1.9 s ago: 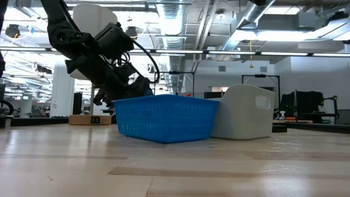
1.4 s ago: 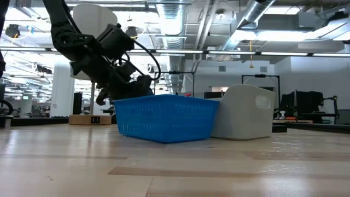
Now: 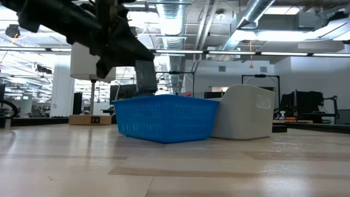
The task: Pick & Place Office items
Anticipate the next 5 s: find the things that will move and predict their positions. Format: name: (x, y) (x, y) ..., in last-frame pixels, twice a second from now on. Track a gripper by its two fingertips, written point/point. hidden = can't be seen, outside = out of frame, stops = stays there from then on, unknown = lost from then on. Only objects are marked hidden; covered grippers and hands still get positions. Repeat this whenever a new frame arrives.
gray rectangular case: (145, 76) (149, 86) (153, 96) (155, 102) hidden hidden hidden hidden hidden hidden hidden
robot's left gripper: (153, 65)/(154, 61) (165, 85)/(167, 84) (160, 88)/(163, 87) (160, 89)/(164, 86) (159, 89)/(164, 85) (161, 85)/(167, 81) (108, 53)/(101, 43) outside outside outside outside

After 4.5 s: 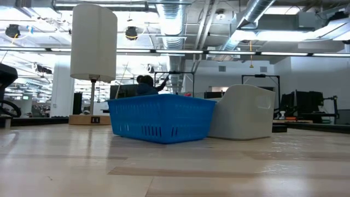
red box: hidden (9, 122) (77, 102) (142, 45) (150, 59) (158, 74) hidden hidden hidden hidden hidden
robot's left gripper: outside outside (68, 107)/(59, 108) (134, 47)/(133, 45) (160, 29)/(162, 25) (143, 67)/(146, 64) (152, 97)/(156, 94) (157, 105)/(162, 101) (166, 80)/(171, 73) outside outside

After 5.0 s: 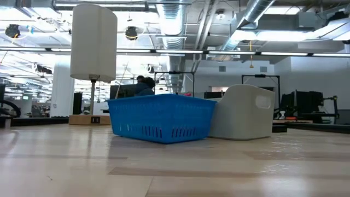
blue digital clock: hidden hidden hidden hidden hidden hidden hidden (160, 61) (167, 72) (160, 80) (145, 100)
robot's left gripper: outside outside outside outside outside outside outside outside (15, 15)/outside (23, 14)/outside (29, 13)/outside
robot's right gripper: outside outside outside outside outside outside (150, 25)/(150, 30) (153, 52)/(153, 54) (158, 66)/(157, 68) (157, 65)/(157, 69) (160, 68)/(160, 74)

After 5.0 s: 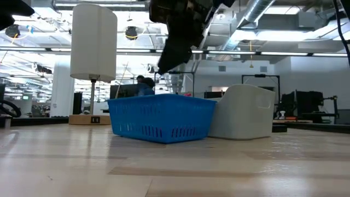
robot's left gripper: (29, 13)/outside (32, 11)/outside (45, 11)/outside (65, 17)/(62, 1) (70, 18)/(69, 1) (72, 19)/(72, 3) (78, 21)/(78, 5) (81, 17)/(82, 0) stops
robot's right gripper: (160, 68)/(160, 74) (217, 62)/(212, 69) (280, 59)/(265, 65) (284, 94)/(266, 93) (275, 114)/(258, 113) (275, 116)/(259, 116) (277, 121)/(259, 120) (275, 130)/(257, 127) (275, 130)/(258, 128) (277, 136)/(261, 134) (271, 131)/(263, 130)

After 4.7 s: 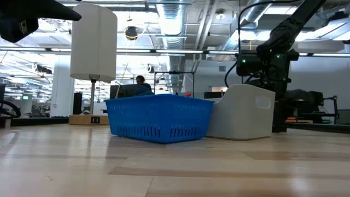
black rectangular block: (276, 128) hidden (234, 59) (203, 57) (172, 55) hidden hidden hidden hidden hidden hidden
robot's left gripper: (80, 18)/(81, 1) (80, 20)/(80, 3) (75, 22)/(75, 5) (69, 27)/(67, 11) (44, 24)/(37, 5) (38, 19)/outside (38, 21)/(29, 2) (48, 18)/outside (74, 22)/(74, 7) (106, 42)/(111, 31) (103, 45)/(108, 33)
robot's right gripper: (274, 135)/(263, 133) (258, 116)/(250, 116) (228, 59)/(221, 62) outside/(192, 9) (148, 32)/(151, 43) (139, 62)/(144, 70) (136, 60)/(143, 71) (150, 57)/(155, 64) (186, 83)/(183, 80) (183, 90)/(182, 90) (169, 101)/(168, 100)

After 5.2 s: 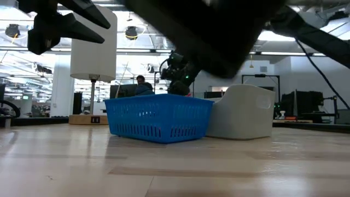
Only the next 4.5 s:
robot's left gripper: (103, 42)/(108, 29) (102, 38)/(106, 24) (103, 35)/(107, 21) (112, 31)/(116, 19) outside outside outside outside outside (249, 3)/(252, 2)
robot's right gripper: (166, 108)/(165, 108) (169, 112)/(168, 112) (171, 109)/(172, 112) (176, 65)/(177, 75) outside/(205, 1) outside outside outside outside outside

